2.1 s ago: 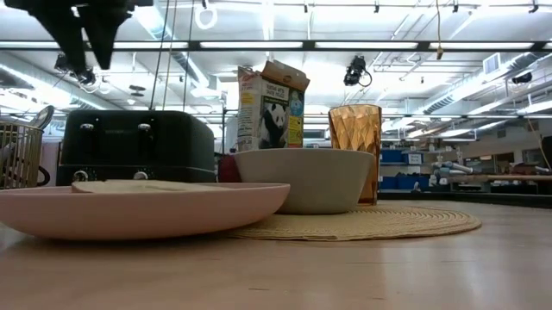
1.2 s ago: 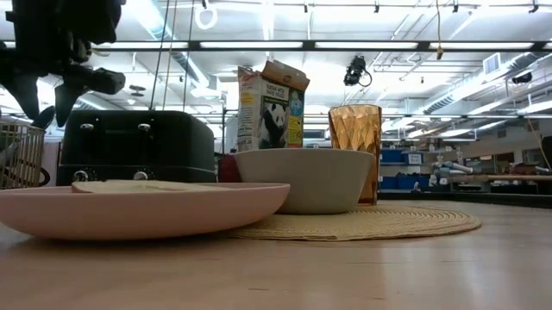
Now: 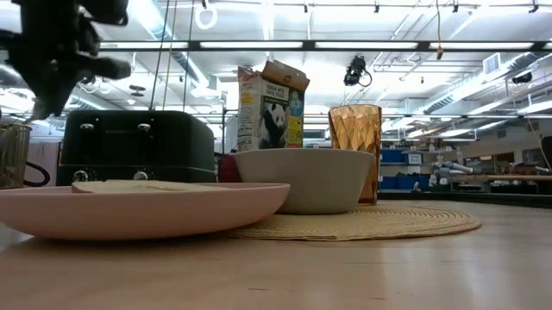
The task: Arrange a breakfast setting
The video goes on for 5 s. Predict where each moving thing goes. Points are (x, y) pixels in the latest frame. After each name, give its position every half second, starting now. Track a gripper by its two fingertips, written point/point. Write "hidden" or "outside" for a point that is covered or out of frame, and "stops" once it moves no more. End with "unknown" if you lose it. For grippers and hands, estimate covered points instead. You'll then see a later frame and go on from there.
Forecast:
spoon with lavender handle: (23, 124) (76, 76) hidden hidden hidden hidden hidden hidden hidden hidden hidden
robot's left gripper: (48, 113)/(54, 115) (109, 62)/(113, 62) outside outside outside outside outside outside outside outside outside

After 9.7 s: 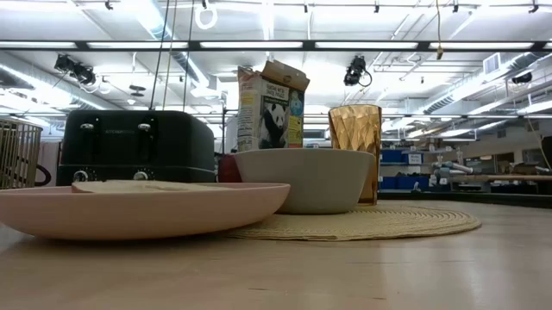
spoon with lavender handle: hidden hidden (448, 159) (446, 174) (443, 189) (440, 202) (438, 207) (438, 207) (427, 196) (409, 193) (402, 202)
round woven placemat: (321, 220) (321, 220) (321, 220) (321, 220) (320, 220) (319, 220) (319, 220) (313, 220) (305, 220) stops
pink plate: (138, 210) (138, 210) (138, 210) (138, 210) (137, 210) (136, 210) (135, 210) (129, 210) (120, 209) stops
slice of bread: (148, 189) (148, 189) (148, 189) (148, 189) (148, 189) (146, 189) (146, 189) (139, 189) (129, 189) stops
light grey bowl: (304, 180) (304, 180) (304, 180) (304, 180) (303, 180) (302, 180) (301, 180) (297, 180) (293, 180) stops
robot's right gripper: outside outside (528, 132)/(531, 131) (510, 181)/(514, 178) (484, 199)/(492, 195) (455, 173)/(477, 168) (434, 167)/(452, 170) (437, 216)/(452, 215) (429, 205)/(437, 205) (401, 195)/(411, 197) (392, 200)/(410, 204)

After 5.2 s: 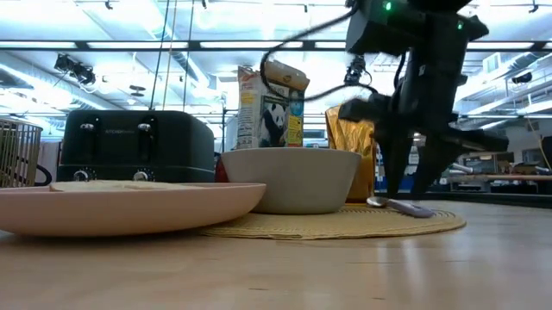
robot's left gripper: outside outside outside outside outside (178, 33)/(177, 29) (154, 59)/(152, 56) (143, 78)/(140, 75) (142, 84)/(139, 81) (143, 84)/(139, 81) (138, 80)/(134, 77)
robot's right gripper: (392, 197)/(412, 202) (370, 19)/(371, 36) outside outside outside (414, 33)/(414, 34) (431, 34)/(429, 36) (426, 84)/(425, 86) (424, 96)/(423, 97) stops

